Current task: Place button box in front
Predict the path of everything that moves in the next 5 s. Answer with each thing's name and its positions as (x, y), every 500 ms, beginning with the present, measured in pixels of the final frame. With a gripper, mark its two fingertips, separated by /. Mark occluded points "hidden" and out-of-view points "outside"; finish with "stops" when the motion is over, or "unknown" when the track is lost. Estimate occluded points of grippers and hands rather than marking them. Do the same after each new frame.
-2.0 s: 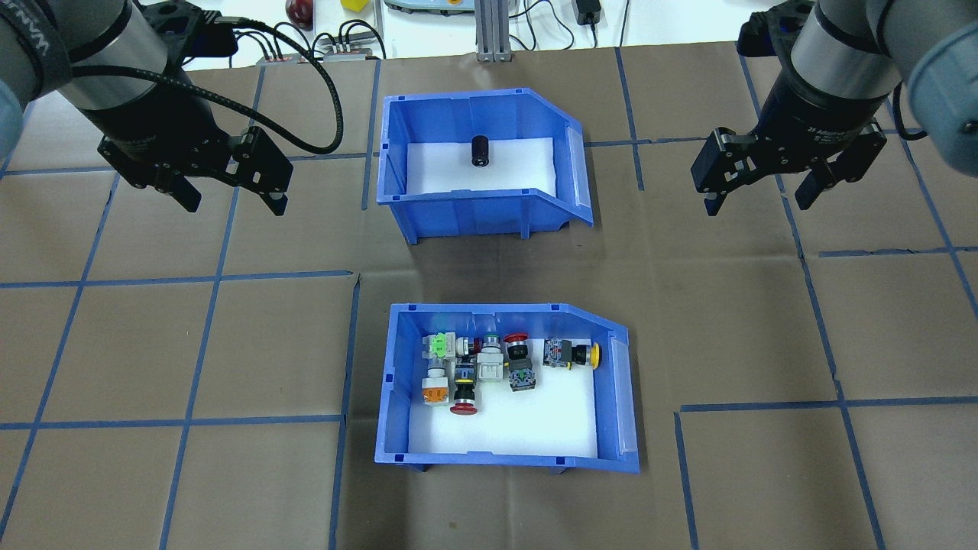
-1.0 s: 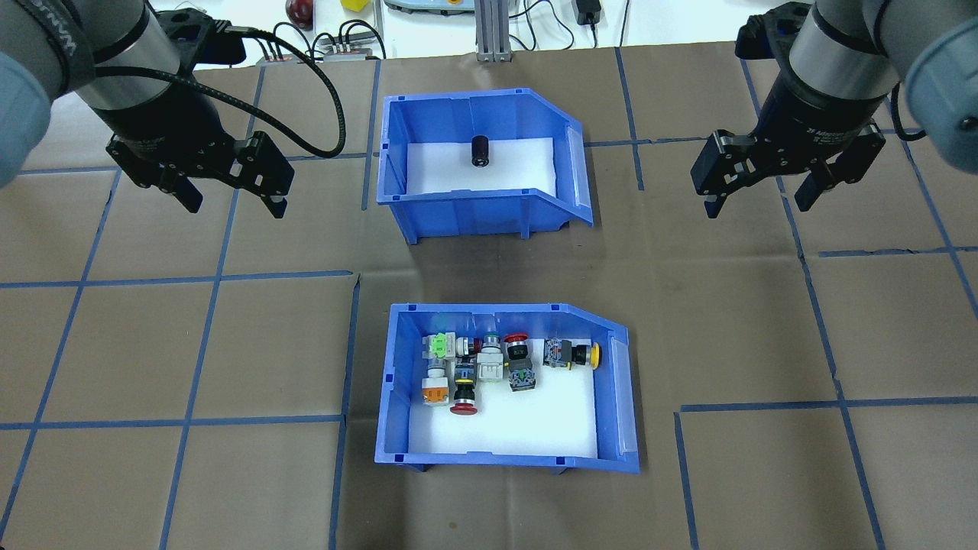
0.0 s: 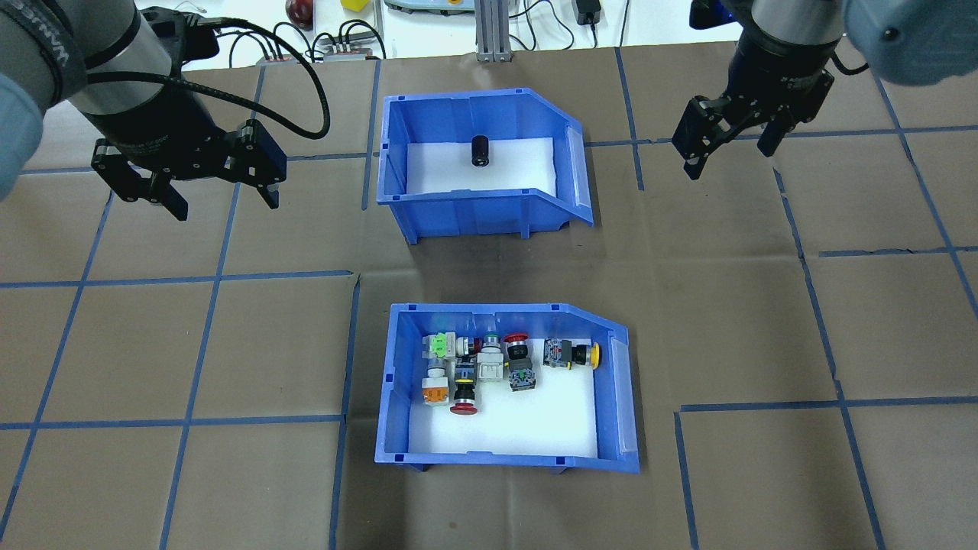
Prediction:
blue bin with push buttons: (507, 388) (507, 388) (507, 388) (507, 388) (507, 388) (507, 388) (507, 388) (507, 388) (510, 382) (511, 364) (489, 315)
blue bin with black capacitors: (483, 163) (483, 163) (483, 163) (483, 163) (483, 163) (483, 163) (483, 163) (477, 151) (555, 89) (654, 84) (735, 95)
left gripper: (183, 218)/(275, 208) (214, 351)/(283, 278) (291, 490)/(324, 392) (348, 539)/(366, 442) (406, 523)/(413, 432) (454, 508)/(459, 421) (462, 498)/(468, 412) (469, 484)/(469, 415) (462, 476)/(468, 425) (449, 455)/(455, 409) (419, 404)/(428, 362)
right gripper: (692, 177)/(766, 154) (618, 148)/(649, 105) (545, 162)/(553, 106) (481, 196)/(480, 133) (447, 235)/(446, 167) (457, 244)/(454, 176) (462, 228)/(458, 182) (457, 204)/(454, 166) (536, 137)/(535, 98) (649, 118)/(646, 80) (747, 124)/(742, 88)

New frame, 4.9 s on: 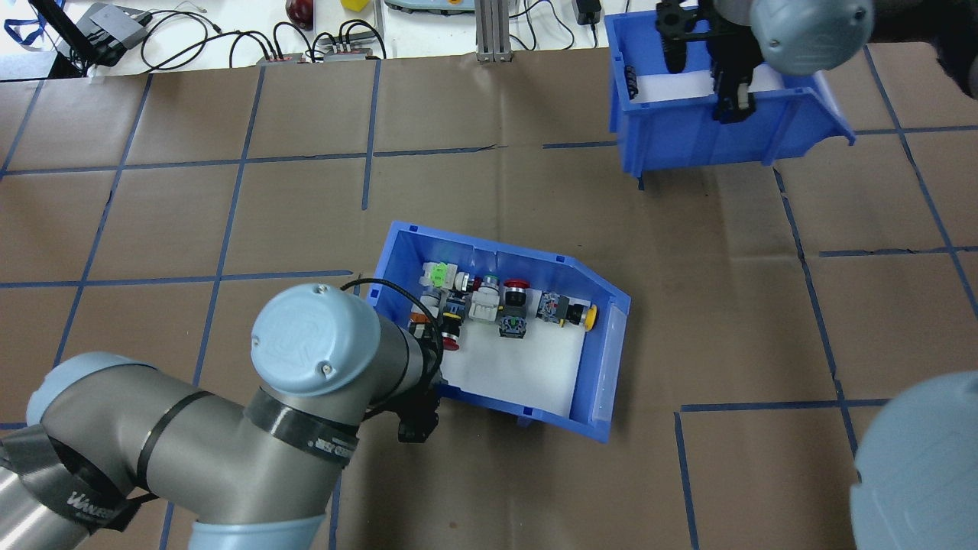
blue bin with push buttons: (498, 332) (457, 230) (470, 105) (498, 104) (510, 126) (510, 151) (501, 164) stops
blue bin with black capacitors: (723, 90) (785, 127) (821, 210) (824, 223) (823, 226) (819, 234) (819, 237) (799, 263) (739, 299) (695, 309) (629, 321)
left gripper: (428, 423)/(437, 380) (391, 308)/(402, 269) (419, 162)/(426, 123) (455, 157)/(457, 119) (472, 180)/(470, 142) (470, 203)/(468, 162) (458, 203)/(458, 162) (402, 214)/(417, 155) (284, 236)/(336, 173) (231, 246)/(307, 191) (189, 281)/(288, 267)
right gripper: (730, 119)/(726, 82) (818, 162)/(813, 127) (886, 264)/(880, 228) (885, 280)/(879, 243) (884, 283)/(878, 246) (878, 291)/(874, 254) (876, 294)/(872, 257) (848, 326)/(847, 289) (781, 375)/(781, 337) (721, 397)/(721, 357) (640, 427)/(640, 386)

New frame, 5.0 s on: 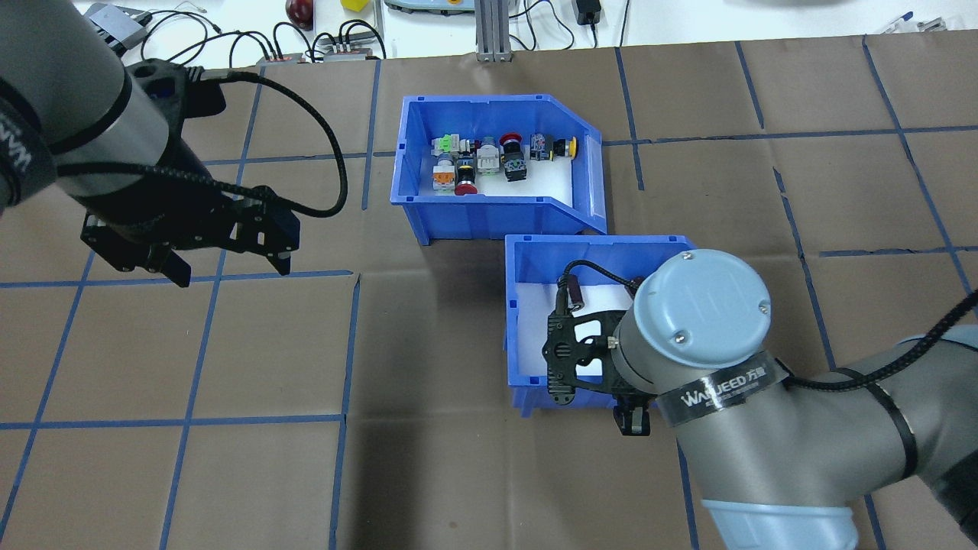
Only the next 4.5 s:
blue bin with black capacitors: (623, 322) (595, 335) (570, 346) (562, 352) stops
left gripper: (185, 284)/(286, 273) (189, 299)/(285, 297) (192, 245)/(284, 246) (195, 221)/(287, 225) (198, 219)/(288, 223) (199, 219)/(289, 222) (199, 217)/(289, 220) (196, 210)/(286, 213) stops
right gripper: (633, 429)/(633, 388) (600, 444)/(599, 403) (573, 453)/(570, 413) (567, 456)/(563, 409) (565, 430)/(560, 365) (603, 370)/(602, 299) (677, 260)/(707, 205) (681, 181)/(758, 154) (693, 158)/(782, 154) (695, 160)/(787, 163)

